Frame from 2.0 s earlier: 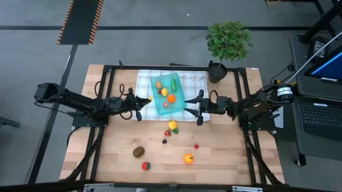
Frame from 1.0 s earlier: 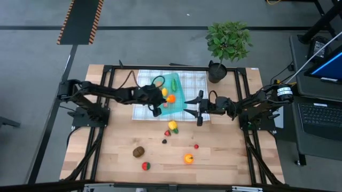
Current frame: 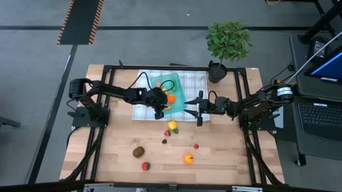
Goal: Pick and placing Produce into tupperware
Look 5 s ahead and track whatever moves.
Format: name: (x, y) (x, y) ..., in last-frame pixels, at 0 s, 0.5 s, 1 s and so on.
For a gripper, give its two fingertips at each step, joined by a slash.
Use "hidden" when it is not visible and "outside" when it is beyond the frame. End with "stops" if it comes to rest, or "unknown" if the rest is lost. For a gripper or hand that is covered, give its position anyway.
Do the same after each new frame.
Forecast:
robot's left gripper: (168, 104)/(168, 107) (168, 100)/(169, 104) (158, 107)/(158, 109) (147, 108)/(147, 109) (144, 109)/(144, 110) stops
robot's right gripper: (184, 110)/(184, 103) (184, 110)/(184, 103) (180, 109)/(180, 102) (173, 114)/(176, 104) (176, 125)/(180, 114) (174, 130)/(179, 122) (173, 134)/(177, 126) (170, 136)/(174, 127) (169, 133)/(173, 124) stops

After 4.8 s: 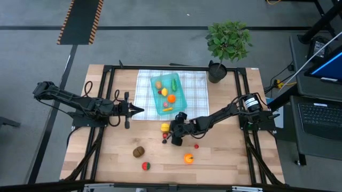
yellow toy pineapple: (167, 129) (167, 128) (167, 128) (167, 128) (169, 126) (175, 120) (184, 117) (188, 119) (186, 112) (186, 103) (180, 96)
robot's right gripper: (169, 132)/(172, 124) (170, 131)/(171, 125) (170, 130)/(172, 125) (170, 129)/(171, 126) (171, 130)/(171, 126) (180, 121)/(181, 117) (186, 118)/(186, 115) (189, 122)/(189, 118) (187, 115)/(188, 111) (187, 106)/(189, 103) (183, 100)/(184, 97)

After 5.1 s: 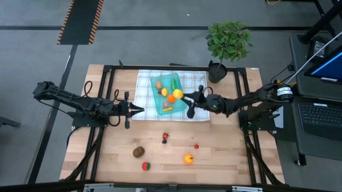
yellow toy pineapple: (178, 94) (173, 93) (173, 96) (174, 99) (174, 102) (174, 105) stops
robot's left gripper: (145, 109)/(145, 110) (144, 109)/(144, 110) (144, 110)/(144, 110) (144, 109)/(144, 111) (144, 108)/(144, 111) (145, 107)/(145, 111) (145, 104)/(145, 112) (144, 104)/(145, 115) (139, 110)/(139, 121) (138, 130)/(140, 141) (137, 146)/(142, 156)
robot's right gripper: (181, 98)/(182, 95) (176, 97)/(177, 93) (180, 100)/(181, 97) (178, 101)/(179, 98) (178, 105)/(179, 99) (175, 105)/(176, 98) (167, 108)/(168, 100) (176, 108)/(176, 100) (179, 113)/(179, 105) (181, 124)/(180, 116) (196, 132)/(193, 123)

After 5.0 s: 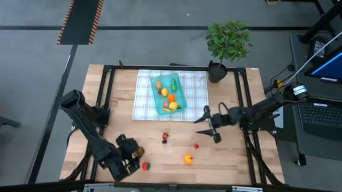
brown toy coconut: (138, 152) hidden hidden hidden hidden hidden hidden hidden hidden (144, 145) (147, 147)
robot's left gripper: (137, 146)/(142, 156) (136, 150)/(142, 159) (137, 151)/(143, 160) (139, 146)/(145, 155) (135, 149)/(141, 158) (136, 148)/(141, 157) (139, 148)/(144, 157) (136, 151)/(141, 159) (136, 150)/(140, 158) (143, 139)/(147, 149) (148, 143)/(151, 152)

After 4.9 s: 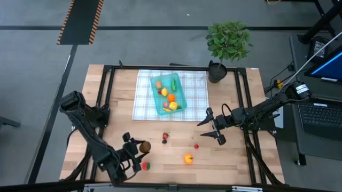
brown toy coconut: (145, 147) (155, 150) (160, 147) (164, 135) (167, 117) (168, 109) (167, 102) (164, 97) (163, 96) (163, 99) (163, 100)
robot's left gripper: (146, 142)/(149, 151) (158, 147)/(159, 156) (163, 143)/(162, 153) (167, 132)/(167, 141) (168, 111)/(171, 119) (169, 104)/(172, 112) (169, 97)/(172, 105) (164, 94)/(167, 101) (162, 93)/(165, 100) (163, 97)/(165, 104) (164, 97)/(167, 105)
robot's right gripper: (200, 135)/(197, 126) (201, 136)/(197, 127) (201, 136)/(197, 127) (201, 136)/(197, 127) (196, 123)/(196, 115) (196, 120)/(196, 112) (196, 121)/(196, 112) (196, 119)/(196, 111) (195, 116)/(196, 108) stops

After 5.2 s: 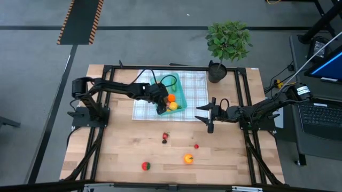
robot's left gripper: (164, 97)/(167, 105) (166, 100)/(168, 110) (153, 111)/(153, 122) (150, 115)/(149, 126) stops
robot's right gripper: (195, 116)/(196, 108) (195, 115)/(196, 106) (199, 120)/(199, 111) (206, 127)/(205, 118) (203, 139)/(201, 130) (198, 150)/(196, 141) (198, 151)/(198, 142) (197, 152)/(197, 144) (196, 152)/(196, 143) (195, 151)/(195, 144) (195, 149)/(195, 145)

